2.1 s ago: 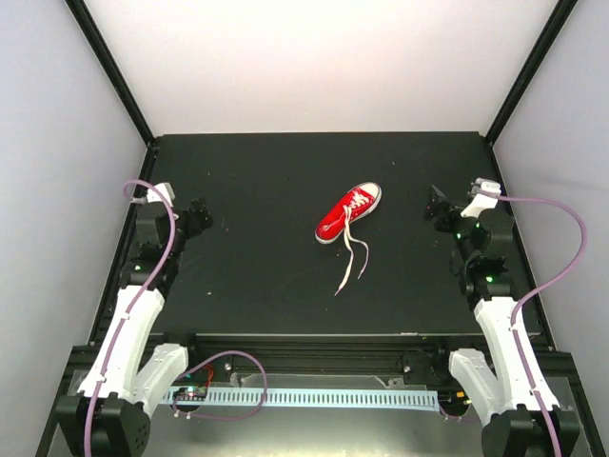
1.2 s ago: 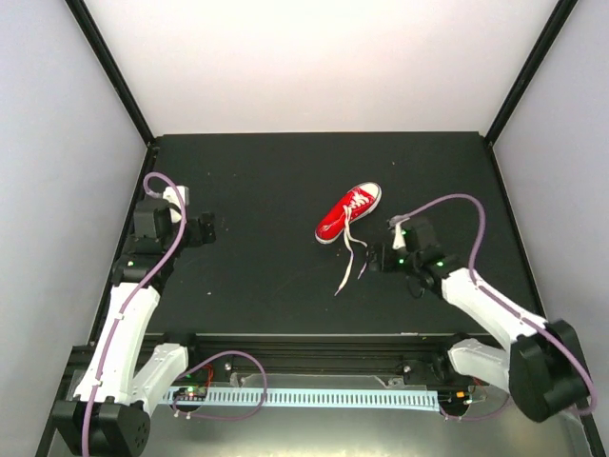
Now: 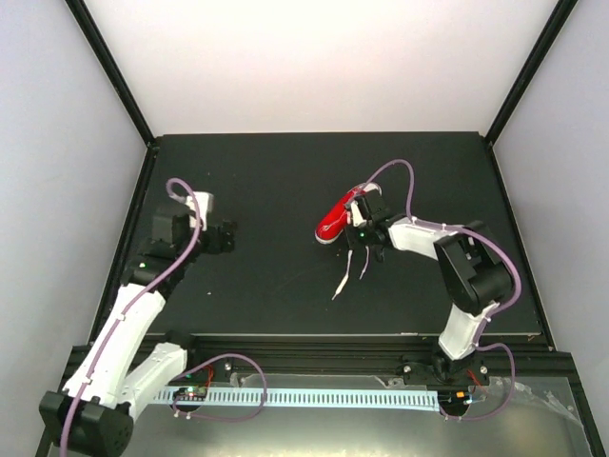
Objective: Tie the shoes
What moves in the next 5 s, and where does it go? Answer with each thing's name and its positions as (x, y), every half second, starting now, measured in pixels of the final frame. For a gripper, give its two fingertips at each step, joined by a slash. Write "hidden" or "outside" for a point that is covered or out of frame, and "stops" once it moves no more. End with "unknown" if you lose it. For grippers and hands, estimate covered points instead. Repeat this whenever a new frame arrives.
red sneaker: (348, 212) (348, 215) (347, 223) (345, 230) (302, 223) (316, 254) (309, 271) stops
white shoelace: (353, 246) (358, 254) (356, 258) (354, 263) (323, 246) (344, 259) (344, 281) (340, 283) stops
left gripper: (236, 223)/(236, 235) (310, 248)/(307, 261) (320, 243)/(316, 255) (330, 237)/(324, 250) (288, 245)/(282, 261) (308, 274)/(302, 287) (312, 293)/(305, 304) (311, 282)/(304, 295) (307, 268)/(299, 281) (304, 272)/(299, 280) (301, 273)/(298, 279)
right gripper: (346, 234)/(349, 248) (356, 240)/(358, 256) (354, 242)/(356, 256) (353, 244)/(355, 255) (330, 240)/(333, 252) (346, 251)/(349, 265) (339, 269)/(341, 280) (341, 266)/(343, 279) (354, 268)/(358, 283) (369, 276)/(371, 296) (364, 275)/(368, 293)

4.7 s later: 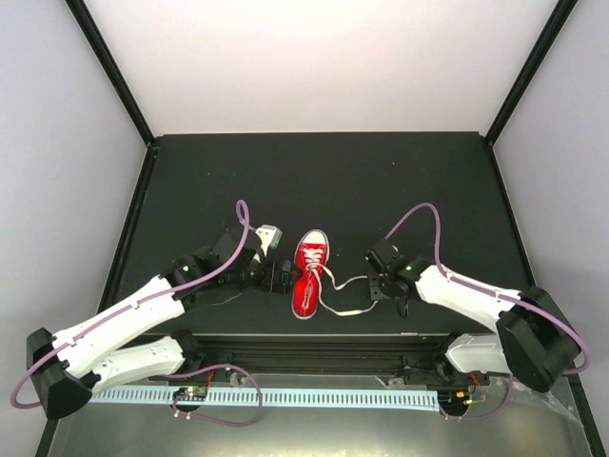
white shoelace: (340, 285) (339, 284) (336, 282) (315, 273) (308, 271) (307, 271) (307, 271) (307, 271) (310, 268) stops
left gripper: (303, 272)/(299, 279) (299, 272)/(296, 278) (288, 266)/(286, 273) (274, 262)/(272, 269) (274, 268)/(272, 274) (274, 267)/(273, 275) (264, 266)/(265, 274) (250, 256)/(253, 266) (252, 247)/(254, 254) (254, 239)/(255, 243) (251, 237)/(252, 241)
right gripper: (368, 276)/(371, 296) (362, 271)/(365, 287) (357, 256)/(360, 265) (281, 227)/(284, 235) (322, 245)/(326, 261) (357, 282)/(360, 300) (363, 297)/(364, 311) (360, 301)/(362, 310) (369, 281)/(370, 287) (378, 259)/(379, 264) (379, 264)/(380, 271)

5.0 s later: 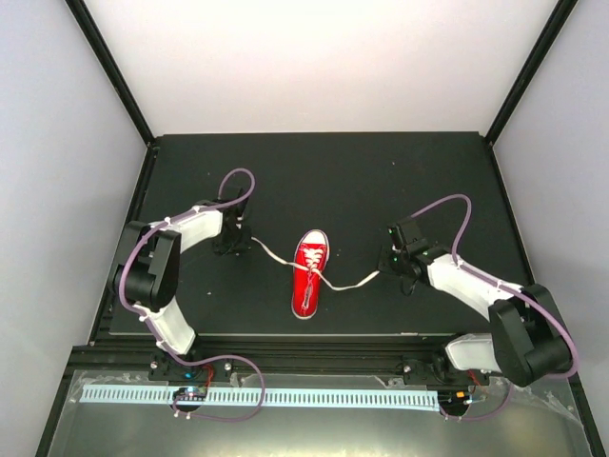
white shoelace: (312, 265) (308, 259) (316, 258) (328, 265) (329, 265) (329, 264) (331, 261) (331, 258) (330, 255) (326, 260) (323, 266)
left gripper: (250, 237)/(251, 241) (238, 210)/(240, 213) (269, 206)/(269, 210) (302, 229)/(301, 233) (310, 233)/(309, 237) (314, 235)/(313, 239) (318, 244)/(317, 249) (318, 241)/(317, 248) (313, 237)/(311, 246) (299, 238)/(297, 246) (294, 240)/(292, 247)
right gripper: (379, 265)/(380, 271) (372, 256)/(375, 270) (320, 227)/(332, 249) (309, 232)/(307, 248) (311, 233)/(309, 248) (314, 230)/(311, 245) (317, 220)/(318, 226) (324, 213)/(325, 219) (327, 209)/(328, 215) (341, 225)/(342, 236) (362, 254)/(365, 270)

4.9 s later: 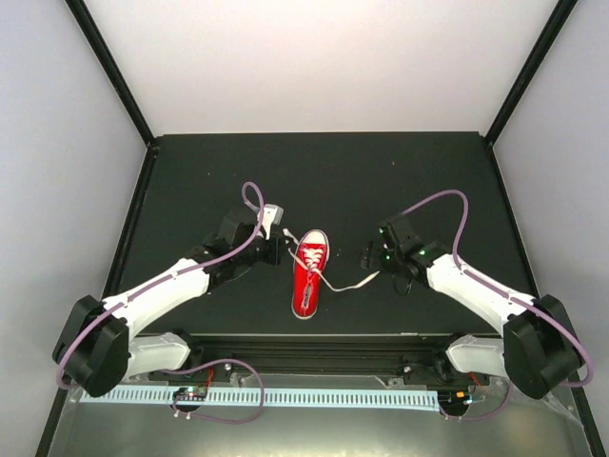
white shoelace: (323, 266) (325, 268) (324, 268) (327, 251) (327, 242) (327, 240) (326, 238) (326, 238) (326, 238) (326, 238) (320, 240)
left gripper: (292, 238)/(290, 246) (305, 251)/(303, 256) (307, 253)/(305, 258) (320, 250)/(318, 256) (327, 249)/(325, 254) (329, 248)/(327, 253) (331, 249)/(329, 253) (333, 248)/(332, 253) (336, 248)/(334, 252) (338, 248)/(336, 253) (331, 253)/(329, 257)
right gripper: (362, 252)/(364, 268) (367, 266)/(371, 277) (363, 268)/(366, 276) (359, 225)/(360, 231) (351, 202)/(352, 208) (351, 197)/(351, 203) (351, 194)/(351, 200) (350, 194)/(350, 200) (347, 195)/(347, 201) (346, 195)/(346, 201) (332, 198)/(332, 204)

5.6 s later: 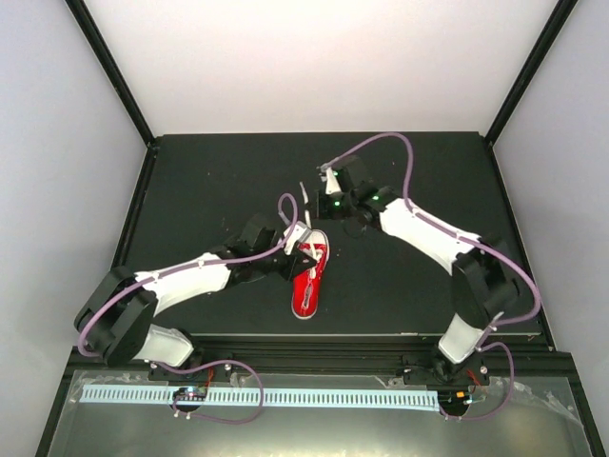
white shoelace: (309, 243) (307, 256) (307, 258) (306, 258) (308, 257) (309, 257) (308, 257) stops
left gripper: (317, 260)/(315, 265) (302, 259)/(301, 264) (301, 257)/(300, 262) (301, 257)/(300, 262) (303, 253)/(302, 257) (308, 250)/(307, 254) (308, 250)/(307, 254) (307, 250)/(306, 254) (307, 250)/(306, 254) (305, 250)/(304, 254) (301, 252)/(300, 257)
right gripper: (306, 204)/(307, 209) (296, 213)/(299, 226) (318, 250)/(317, 259) (308, 253)/(308, 260) (313, 248)/(315, 255) (312, 253)/(313, 258) (297, 266)/(298, 275) (303, 271)/(307, 280) (300, 269)/(304, 277) (305, 254)/(308, 262) (303, 253)/(306, 260)

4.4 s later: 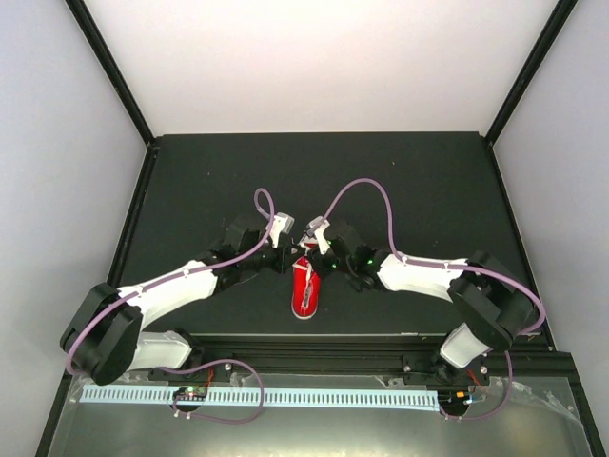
left gripper: (305, 249)/(304, 254) (302, 251)/(301, 256) (295, 258)/(294, 265) (297, 249)/(292, 260) (302, 237)/(292, 252) (304, 240)/(295, 255) (305, 246)/(298, 260) (306, 253)/(302, 266) (304, 253)/(300, 265) (298, 247)/(294, 257) (307, 238)/(302, 250)
right gripper: (305, 254)/(308, 262) (303, 253)/(305, 260) (303, 253)/(306, 260) (304, 254)/(307, 260) (304, 254)/(307, 261) (305, 255)/(308, 262) (306, 256)/(308, 263) (307, 257)/(308, 264) (306, 256)/(307, 264) (302, 253)/(305, 262) (323, 261)/(328, 276)

